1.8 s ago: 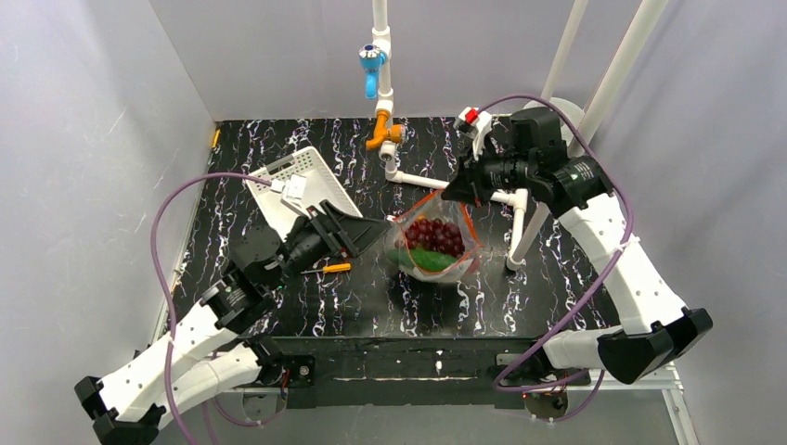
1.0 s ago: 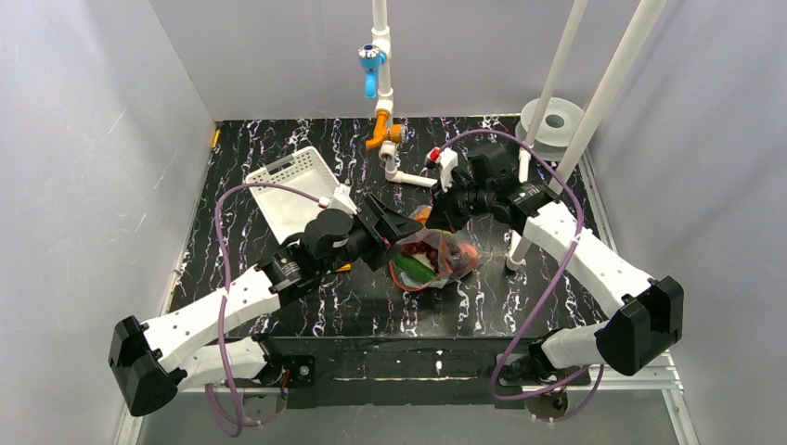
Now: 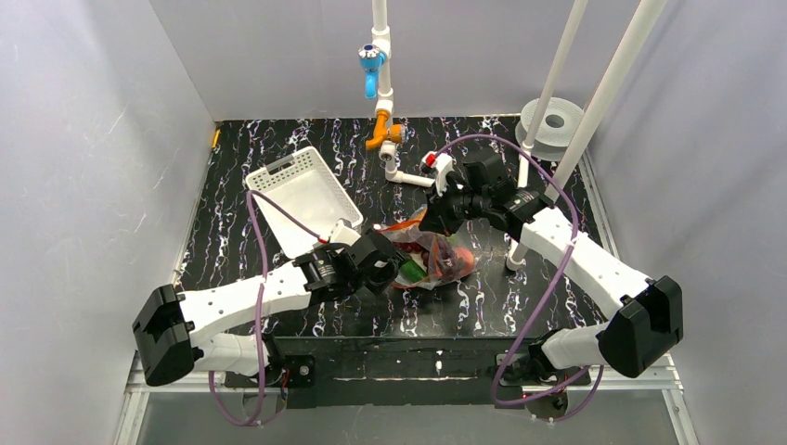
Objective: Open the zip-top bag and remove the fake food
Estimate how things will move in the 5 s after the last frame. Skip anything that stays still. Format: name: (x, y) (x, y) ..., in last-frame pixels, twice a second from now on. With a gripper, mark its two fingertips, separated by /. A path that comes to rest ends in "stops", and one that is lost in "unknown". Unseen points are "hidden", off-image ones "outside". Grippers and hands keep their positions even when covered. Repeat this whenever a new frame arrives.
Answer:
green toy cucumber: (407, 266) (407, 266) (406, 267) (407, 268) (410, 267) (410, 267) (408, 268) (409, 271) (413, 275) (411, 278) (410, 282)
robot's left gripper: (394, 273)/(408, 256) (396, 272)/(410, 255) (401, 271)/(414, 255) (398, 278)/(410, 264) (402, 279)/(414, 264) (406, 277)/(415, 267) (405, 277)/(413, 267) (399, 275)/(408, 265) (406, 277)/(414, 268) (410, 284)/(417, 275) (405, 291)/(413, 282)
robot's right gripper: (420, 225)/(420, 225) (420, 228)/(420, 228) (420, 229)/(420, 229) (420, 229)/(420, 229) (421, 230)/(421, 230) (421, 230)/(421, 230) (424, 233)/(424, 233) (425, 241)/(425, 241) stops

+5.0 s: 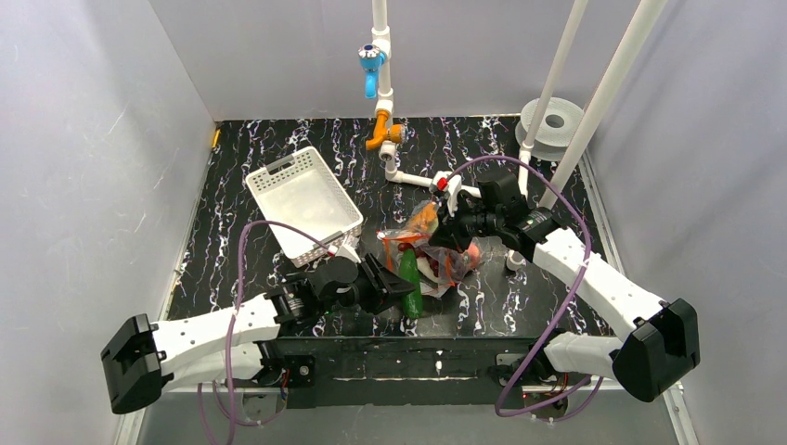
green toy cucumber: (409, 283) (406, 286) (400, 291) (391, 282) (375, 258) (352, 234) (322, 210) (309, 197) (316, 203) (327, 209) (326, 209)
robot's left gripper: (406, 294)/(414, 286) (401, 298)/(408, 290) (395, 301)/(401, 296) (387, 286)/(391, 285) (367, 261)/(374, 266) (342, 239)/(351, 239) (312, 217)/(320, 209) (307, 210)/(314, 199) (317, 213)/(324, 200) (317, 204)/(335, 179) (313, 209)/(329, 189)

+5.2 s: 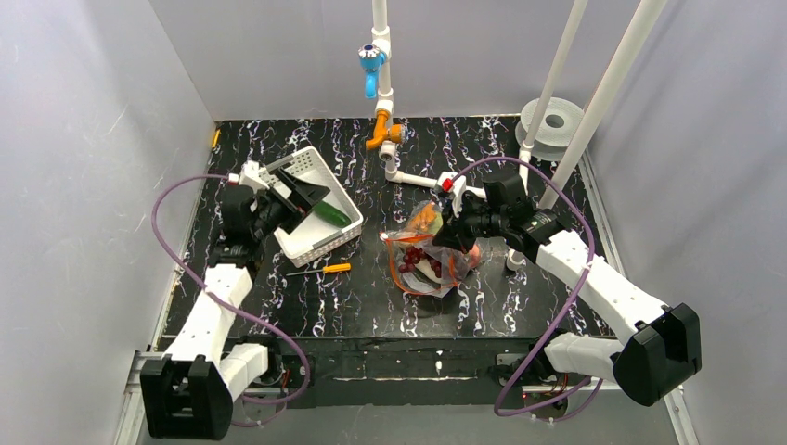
robot's left gripper: (312, 208)/(329, 188) (329, 229)/(337, 216) (363, 254)/(370, 247) (386, 269)/(399, 263) (399, 275)/(418, 266) (410, 276)/(427, 268) (419, 274)/(437, 265) (423, 275)/(442, 264) (426, 269)/(447, 257) (419, 272)/(437, 260) (424, 269)/(438, 261)

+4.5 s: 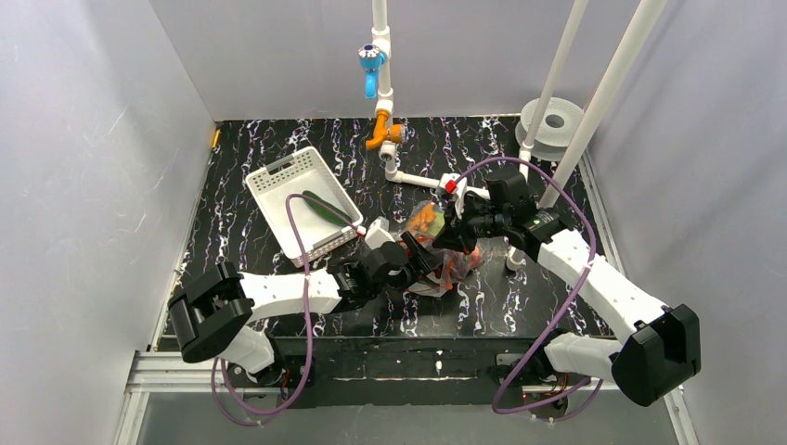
clear zip-top bag with orange zipper: (439, 250) (440, 248) (440, 247) (441, 246) (440, 247) (436, 250) (430, 254) (422, 258) (411, 264) stops
bunch of dark red toy grapes: (428, 262) (429, 262) (430, 262) (430, 262) (427, 262) (419, 263) (410, 262) (404, 262) (396, 260) stops
robot's left gripper: (421, 271)/(439, 259) (422, 270)/(436, 261) (432, 267)/(445, 258) (437, 264)/(446, 258) (439, 264)/(442, 262) (427, 263)/(430, 262) (411, 265)/(414, 264) (397, 261)/(400, 260) (391, 253)/(393, 252) stops
robot's right gripper: (433, 242)/(433, 242) (433, 242)/(433, 242) (434, 242)/(434, 242) (434, 242)/(434, 242) (436, 241)/(436, 241) (438, 241)/(438, 241) (439, 241)/(439, 241) (436, 250)/(436, 250) (432, 263)/(432, 263) (429, 272)/(429, 272) (417, 280)/(417, 280)

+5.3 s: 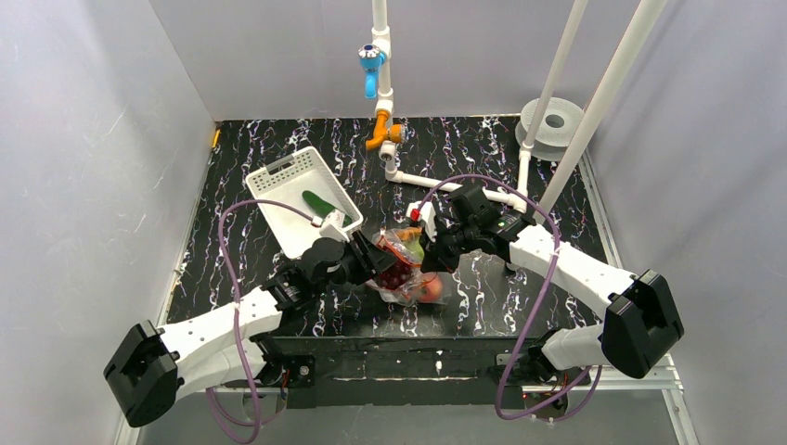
clear zip-top bag with orange zipper: (409, 267) (409, 267) (412, 267) (414, 266) (412, 266) (408, 267) (402, 267) (397, 267) (398, 268) (393, 264) (389, 262)
bunch of dark red toy grapes: (393, 267) (392, 271) (394, 271) (397, 270) (396, 271) (393, 272) (388, 271) (382, 269) (381, 267) (380, 262) (379, 259)
robot's left gripper: (386, 262)/(396, 257) (376, 276)/(398, 267) (385, 281)/(408, 273) (398, 278)/(415, 270) (396, 275)/(405, 272) (389, 270)/(395, 266) (389, 262)/(394, 258) (378, 260)/(381, 255) (379, 257)/(382, 252) (375, 248)/(377, 244) (378, 246)/(379, 242)
robot's right gripper: (421, 268)/(421, 268) (421, 269)/(421, 269) (421, 269)/(421, 269) (420, 271)/(420, 271) (421, 266)/(421, 266) (417, 270)/(417, 270) (413, 278)/(413, 278) (415, 271)/(415, 271) (405, 289)/(405, 289) (414, 277)/(415, 273) (409, 285)/(409, 285)

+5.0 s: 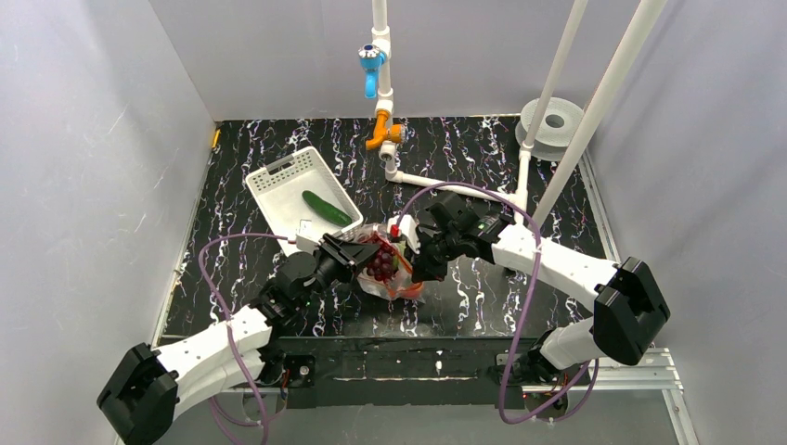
clear zip-top bag with orange zipper: (389, 262) (391, 258) (387, 258) (399, 256) (406, 256) (411, 254) stops
bunch of dark red toy grapes: (379, 259) (380, 255) (377, 256) (393, 257) (403, 259) (407, 257) (412, 251) (418, 242) (414, 229) (393, 218) (362, 212)
robot's left gripper: (375, 248)/(377, 244) (376, 242)/(377, 238) (371, 245)/(372, 241) (392, 254)/(393, 250) (401, 255)/(402, 251) (403, 253)/(404, 249) (409, 245)/(409, 242) (415, 233)/(416, 230) (410, 220)/(411, 218) (382, 211)/(384, 209) (350, 205)/(354, 202)
robot's right gripper: (412, 280)/(412, 280) (411, 274)/(411, 274) (415, 266)/(415, 266) (427, 247)/(427, 247) (436, 240)/(436, 240) (443, 231)/(443, 231) (446, 230)/(446, 230) stops

